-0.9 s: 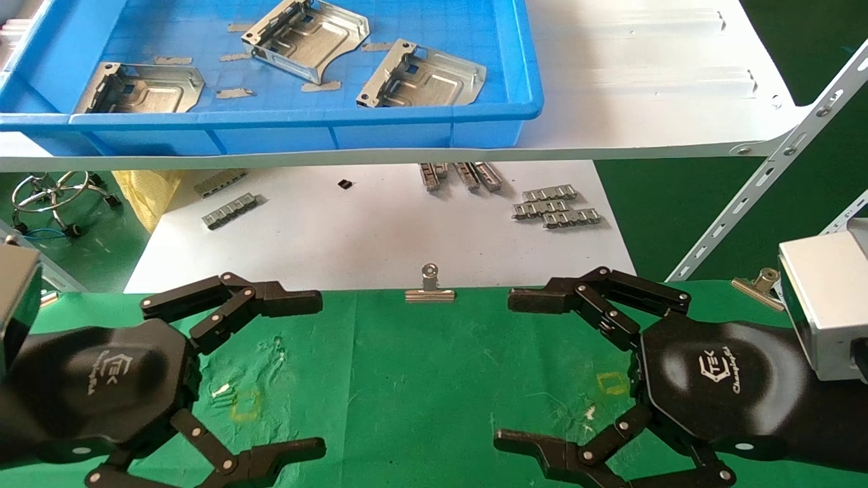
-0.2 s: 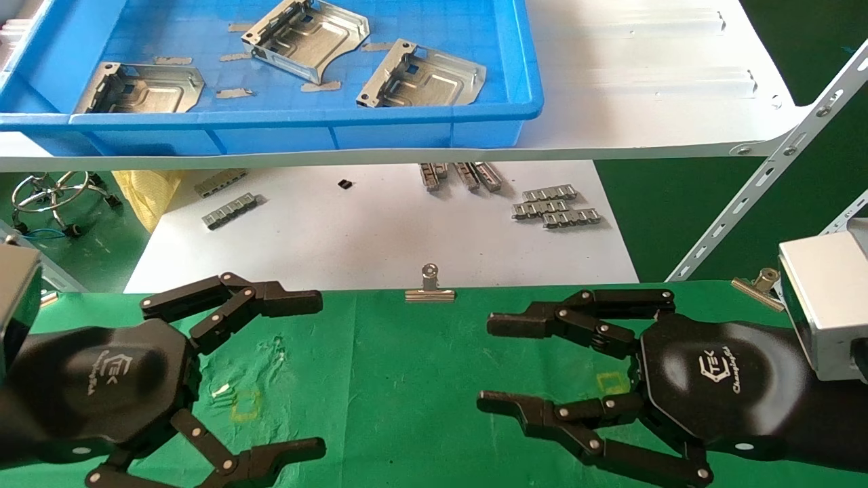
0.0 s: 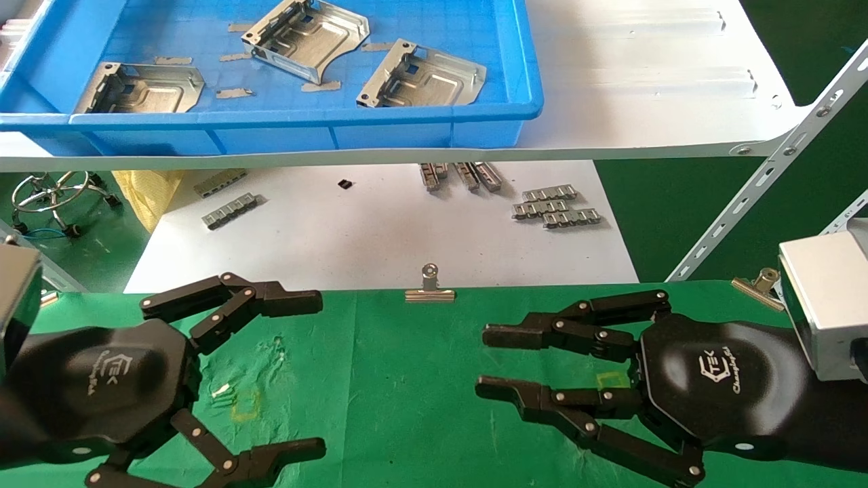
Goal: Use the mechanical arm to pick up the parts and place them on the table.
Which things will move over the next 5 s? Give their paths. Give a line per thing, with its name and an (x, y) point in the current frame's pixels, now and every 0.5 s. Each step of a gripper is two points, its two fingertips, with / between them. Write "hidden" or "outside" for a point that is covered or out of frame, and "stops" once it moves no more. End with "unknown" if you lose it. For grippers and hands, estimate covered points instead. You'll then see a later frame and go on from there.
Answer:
stamped metal bracket plate: (306, 38) (306, 38) (306, 38) (309, 38) (310, 38) (308, 37) (296, 141) (281, 272) (266, 403) (246, 403) (238, 406)
left gripper: (321, 301)/(325, 446) (274, 52)/(311, 127) (292, 4)/(306, 25) (294, 18)/(312, 30) (304, 16)/(314, 25) (297, 8)/(303, 15) (298, 101)/(300, 113) (302, 219)/(301, 238) (306, 338)/(301, 362) (281, 348)/(279, 369) (267, 352)/(266, 376)
right gripper: (483, 335)/(476, 386) (481, 351)/(478, 368) (480, 354)/(479, 365) (481, 343)/(477, 377) (491, 319)/(480, 409) (506, 302)/(491, 434) (509, 299)/(494, 439) stops

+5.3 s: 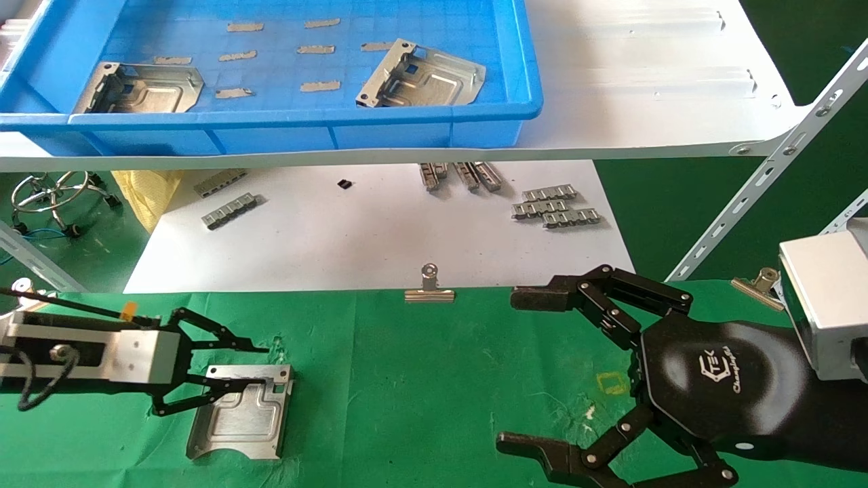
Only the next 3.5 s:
left gripper: (269, 350)/(266, 381) (275, 346)/(280, 404) (281, 338)/(294, 418) (296, 323)/(308, 415) (307, 315)/(316, 424) (316, 307)/(322, 436) (321, 302)/(325, 445) (321, 302)/(325, 449)

